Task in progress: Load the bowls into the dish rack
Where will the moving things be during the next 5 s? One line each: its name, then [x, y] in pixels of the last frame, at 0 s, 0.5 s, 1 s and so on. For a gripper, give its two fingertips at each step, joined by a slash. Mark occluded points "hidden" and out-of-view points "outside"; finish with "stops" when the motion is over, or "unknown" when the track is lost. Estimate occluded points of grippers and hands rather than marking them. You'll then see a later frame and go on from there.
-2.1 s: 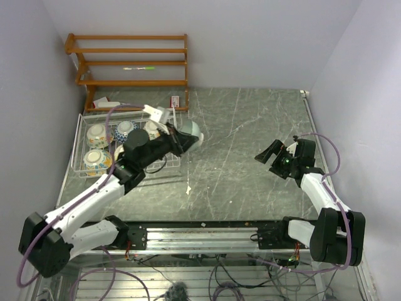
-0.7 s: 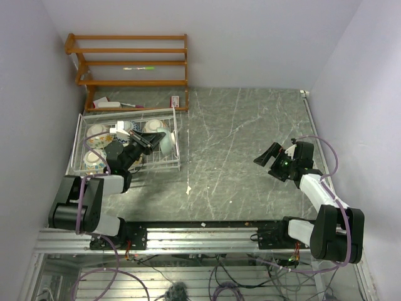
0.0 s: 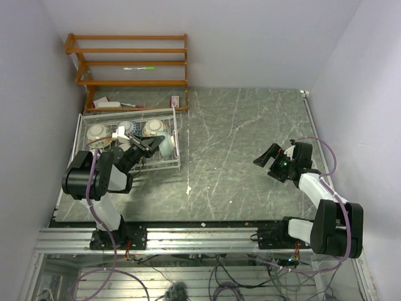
robot's left gripper: [164, 138]/[164, 138] [160, 142]/[160, 139] [154, 144]/[155, 140] [143, 148]/[149, 141] [134, 136]/[146, 128] [143, 142]/[155, 134] [139, 140]/[152, 134] [156, 147]/[167, 143] [162, 147]/[171, 146] [166, 152]/[175, 152] [171, 155]/[176, 155]
robot's right gripper: [254, 161]/[268, 172] [254, 162]/[268, 172] [254, 162]/[267, 173] [254, 162]/[267, 173] [253, 162]/[267, 173] [240, 156]/[255, 162] [225, 145]/[242, 149] [225, 146]/[243, 149] [226, 148]/[243, 152] stops

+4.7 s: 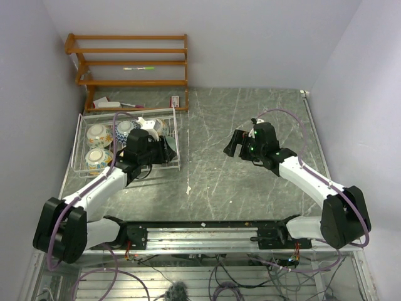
pale green bowl: [165, 148] [165, 147] [165, 146] [166, 146] [167, 145] [166, 145] [164, 146] [160, 145] [155, 143] [153, 147] [153, 150]
robot's left gripper: [167, 153]/[176, 153] [173, 154]/[177, 154] [172, 147]/[172, 147] [169, 146]/[169, 146] [168, 140]/[168, 140] [167, 139]/[167, 139] [162, 143]/[162, 143] [157, 143]/[158, 143] [148, 145]/[149, 144] [138, 150]/[139, 149] [133, 151]/[134, 150]

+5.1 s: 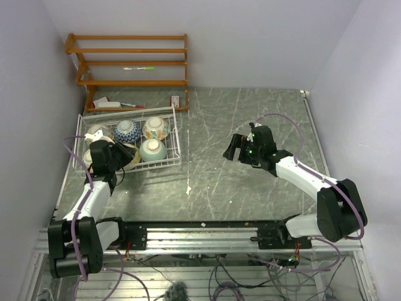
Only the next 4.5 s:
pale green bowl: [153, 150] [153, 150] [154, 150] [154, 150] [154, 150] [154, 150] [160, 150] [163, 151] stops
robot's left gripper: [132, 151]/[134, 149] [139, 147]/[152, 140] [145, 148]/[163, 142] [144, 145]/[161, 141] [146, 145]/[158, 143] [144, 142]/[156, 139] [152, 144]/[164, 142] [153, 144]/[167, 141] [148, 139]/[169, 135] [139, 134]/[161, 129]
robot's right gripper: [224, 155]/[241, 158] [224, 154]/[241, 158] [224, 155]/[241, 158] [225, 157]/[242, 160] [226, 157]/[244, 160] [226, 157]/[244, 161] [227, 156]/[244, 160] [228, 158]/[246, 161] [229, 157]/[246, 160] [232, 156]/[251, 159]

